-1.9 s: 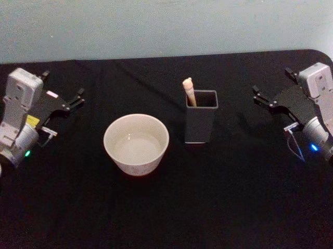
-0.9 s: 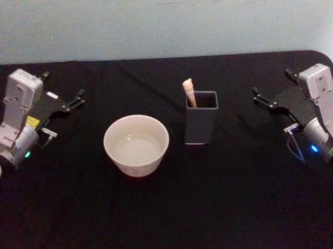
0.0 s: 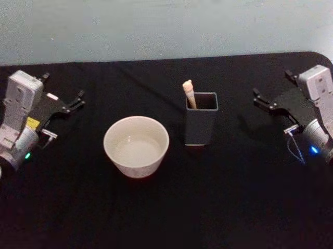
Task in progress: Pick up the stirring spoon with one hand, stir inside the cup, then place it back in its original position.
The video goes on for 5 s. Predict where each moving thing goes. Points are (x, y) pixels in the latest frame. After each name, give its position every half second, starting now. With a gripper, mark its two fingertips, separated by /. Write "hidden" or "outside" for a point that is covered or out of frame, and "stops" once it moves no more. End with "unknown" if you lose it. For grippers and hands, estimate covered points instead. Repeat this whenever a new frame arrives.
robot's right gripper: (256, 87)/(287, 70) (256, 87)/(287, 70) (253, 84)/(283, 67) (234, 91)/(260, 71) (209, 101)/(232, 78) (191, 100)/(213, 78) (181, 97)/(204, 75) (177, 96)/(200, 75) (177, 94)/(200, 74) (178, 94)/(201, 74) (179, 92)/(198, 76)

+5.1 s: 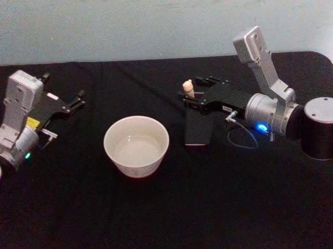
metal spoon with cream handle: (194, 108) (196, 107) (197, 103) (200, 92) (203, 75) (199, 63) (176, 66) (154, 90) (147, 100) (140, 110) (134, 118)
robot's right gripper: (180, 91)/(197, 77) (186, 87)/(192, 81) (187, 85)/(192, 81) (194, 69)/(200, 65) (201, 49)/(207, 45) (198, 34)/(204, 29) (166, 41)/(172, 36) (145, 72)/(150, 66) (129, 95)/(134, 89) (127, 96)/(132, 90) (127, 97)/(132, 91)

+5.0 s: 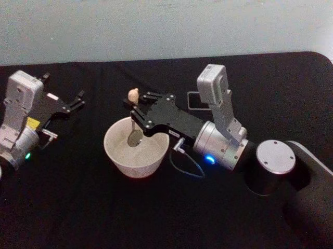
metal spoon with cream handle: (134, 118) (136, 119) (141, 121) (144, 126) (136, 132) (132, 127) (135, 114) (136, 120) (132, 129) (128, 128) (135, 118)
robot's right gripper: (127, 97)/(132, 91) (129, 99)/(134, 93) (134, 100)/(139, 95) (140, 106)/(145, 100) (128, 116)/(133, 110) (118, 110)/(123, 105) (127, 95)/(133, 90) (139, 101)/(144, 95) (131, 116)/(136, 110) (119, 109)/(124, 103) (129, 97)/(134, 91)

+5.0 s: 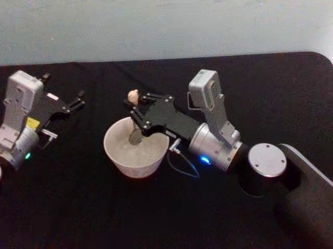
metal spoon with cream handle: (135, 118) (143, 124) (138, 130) (127, 137) (132, 122) (138, 118) (148, 97) (171, 72) (195, 60) (207, 70) (205, 90)
robot's right gripper: (128, 97)/(134, 91) (138, 104)/(143, 98) (131, 119)/(136, 113) (117, 119)/(122, 113) (125, 103)/(130, 98) (132, 100)/(137, 95) (141, 76)/(147, 71) (167, 45)/(174, 39) (202, 29)/(209, 24) (206, 46)/(213, 41) (202, 65)/(208, 61)

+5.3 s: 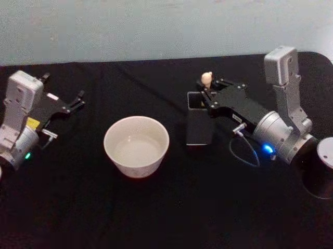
metal spoon with cream handle: (203, 103) (200, 105) (197, 106) (194, 107) stops
robot's right gripper: (200, 81)/(206, 77) (199, 89)/(205, 86) (198, 89)/(206, 84) (191, 92)/(212, 79) (188, 94)/(216, 77) (219, 55)/(251, 44) (230, 83)/(261, 74) (229, 87)/(258, 78) stops

